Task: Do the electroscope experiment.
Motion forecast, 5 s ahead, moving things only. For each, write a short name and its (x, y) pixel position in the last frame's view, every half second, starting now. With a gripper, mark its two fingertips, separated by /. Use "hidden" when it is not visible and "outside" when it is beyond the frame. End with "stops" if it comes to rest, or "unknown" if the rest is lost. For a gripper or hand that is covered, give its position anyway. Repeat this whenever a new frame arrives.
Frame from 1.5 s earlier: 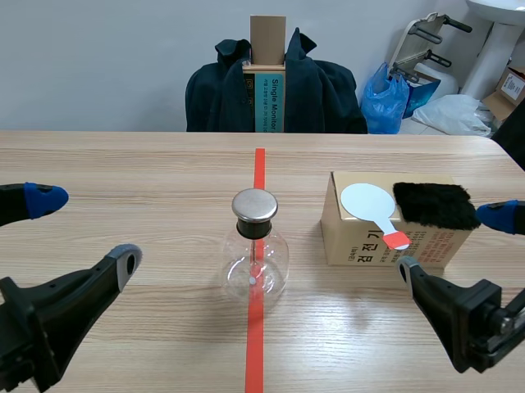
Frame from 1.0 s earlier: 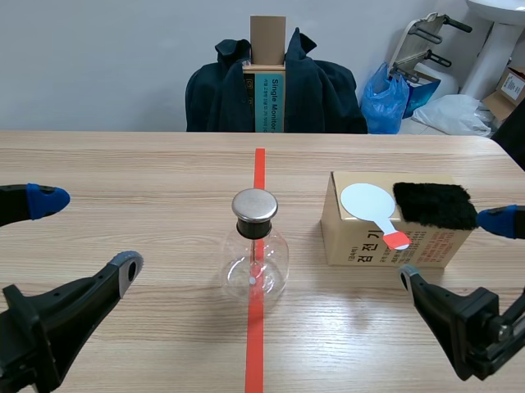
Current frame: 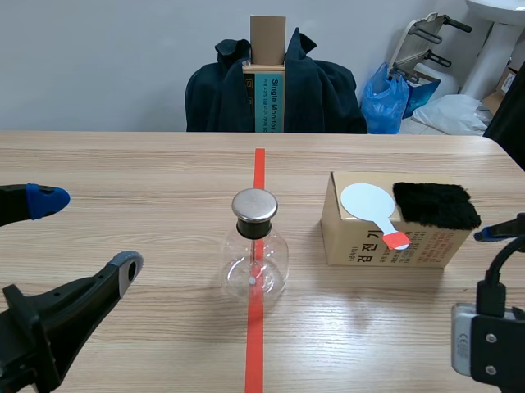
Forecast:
white paddle with red-taped handle: (374, 212) (374, 212) (374, 212) (374, 212) (374, 212) (378, 201) (460, 30) hidden hidden (349, 125) (336, 169)
robot's left gripper: (60, 200)/(127, 251) (60, 200)/(127, 251) (60, 200)/(127, 251) (60, 200)/(127, 251) (60, 200)/(127, 251) (60, 200)/(127, 251) (90, 255)/(90, 255) (167, 286)/(167, 286) (197, 285)/(197, 285) (197, 278)/(197, 278) (197, 279)/(197, 279)
robot's right gripper: (474, 334)/(478, 242) (424, 247)/(445, 174) (387, 264)/(396, 200) (379, 263)/(384, 216) (390, 238)/(391, 232) (396, 220)/(396, 219) (487, 64)/(488, 63) outside outside (371, 156)/(372, 154) (356, 194)/(357, 193)

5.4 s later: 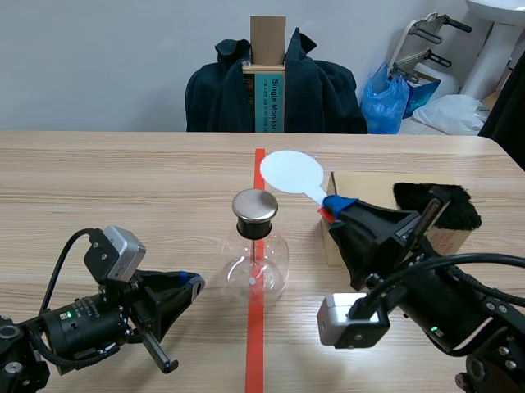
white paddle with red-taped handle: (299, 183) (273, 200) (277, 197) (336, 176) (341, 171) (302, 183) (279, 196) (278, 196) (333, 168) (442, 92) hidden
robot's left gripper: (197, 279)/(197, 279) (197, 279)/(197, 279) (197, 279)/(197, 279) (197, 279)/(197, 279) (197, 279)/(197, 279) (197, 279)/(197, 279) (197, 279)/(197, 279) (197, 279)/(197, 279) (197, 279)/(197, 279) (197, 279)/(197, 279) (149, 288)/(149, 288)
robot's right gripper: (327, 210)/(327, 209) (307, 226)/(308, 225) (310, 224)/(310, 223) (359, 195)/(360, 194) (371, 192)/(372, 191) (327, 210)/(328, 209) (307, 225)/(308, 224) (303, 229)/(304, 228) (349, 198)/(349, 197) (453, 118)/(454, 117) outside

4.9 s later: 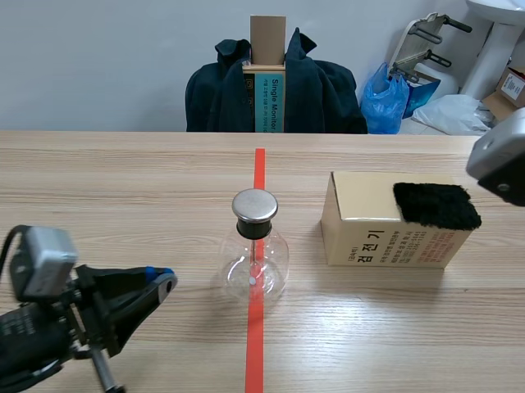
white paddle with red-taped handle: hidden hidden (519, 168) (468, 203) (434, 215) (438, 217) (449, 219) (456, 218) (437, 217) (466, 216) (454, 214)
robot's left gripper: (171, 274)/(171, 274) (76, 263)/(102, 329) (72, 250)/(108, 329) (73, 251)/(108, 330) (73, 252)/(108, 331) (76, 253)/(114, 330) (79, 257)/(117, 333) stops
robot's right gripper: outside outside outside (475, 225)/(476, 224) (461, 240)/(462, 239) (443, 245)/(443, 244) (456, 251)/(457, 250) (458, 249)/(458, 248) (457, 245)/(458, 244) (466, 242)/(466, 240) (468, 241)/(469, 240)

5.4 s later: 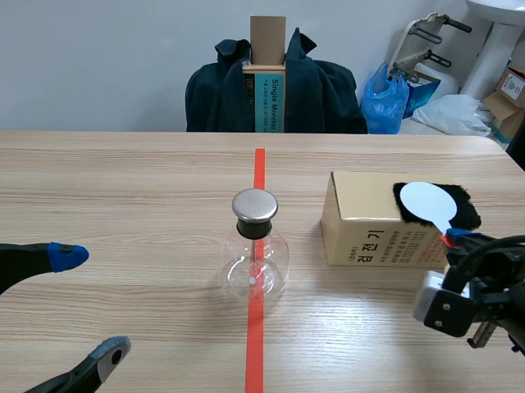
white paddle with red-taped handle: (434, 214) (469, 139) hidden hidden hidden (312, 166) (289, 190) (277, 197) (265, 204) (292, 196) (329, 181)
robot's left gripper: (79, 257)/(117, 333) (81, 263)/(119, 338) (158, 275)/(158, 275) (198, 300)/(198, 300) (217, 299)/(217, 299) (216, 284)/(216, 284) stops
robot's right gripper: (449, 237)/(450, 236) (490, 161)/(491, 160) outside outside (376, 83)/(377, 81) (330, 189)/(331, 187) (313, 212)/(313, 211) (295, 225)/(295, 224) (289, 230)/(289, 229) (309, 216)/(309, 215) (358, 199)/(358, 198)

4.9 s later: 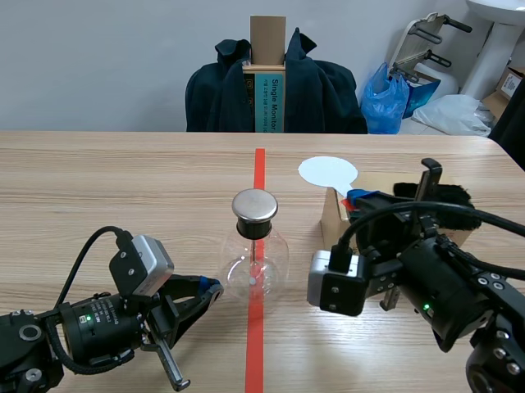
white paddle with red-taped handle: (334, 181) (309, 182) (281, 192) (277, 194) (297, 185) (311, 181) (302, 185) (277, 194) (278, 193) (280, 192) (342, 168)
robot's right gripper: (350, 202)/(350, 201) (346, 194)/(346, 193) (306, 216)/(306, 215) (299, 222)/(299, 221) (346, 195)/(346, 194) (372, 190)/(373, 189) (320, 210)/(320, 209) (306, 216)/(307, 215) (307, 216)/(307, 215) (307, 216)/(307, 215) (362, 190)/(363, 188)

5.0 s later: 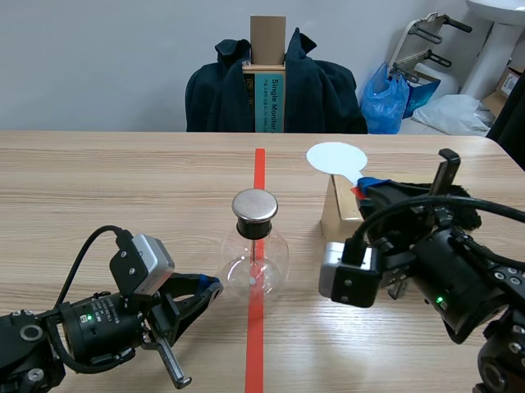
white paddle with red-taped handle: (342, 168) (327, 176) (276, 195) (267, 200) (331, 172) (306, 182) (280, 192) (294, 186) (308, 179) (402, 147) (388, 178)
robot's right gripper: (362, 190)/(363, 188) (353, 193)/(353, 191) (305, 218)/(305, 216) (299, 222)/(299, 221) (350, 194)/(350, 192) (368, 188)/(368, 187) (310, 214)/(310, 213) (295, 226)/(295, 224) (330, 202)/(330, 201) (418, 169)/(418, 167) (403, 197)/(403, 196)

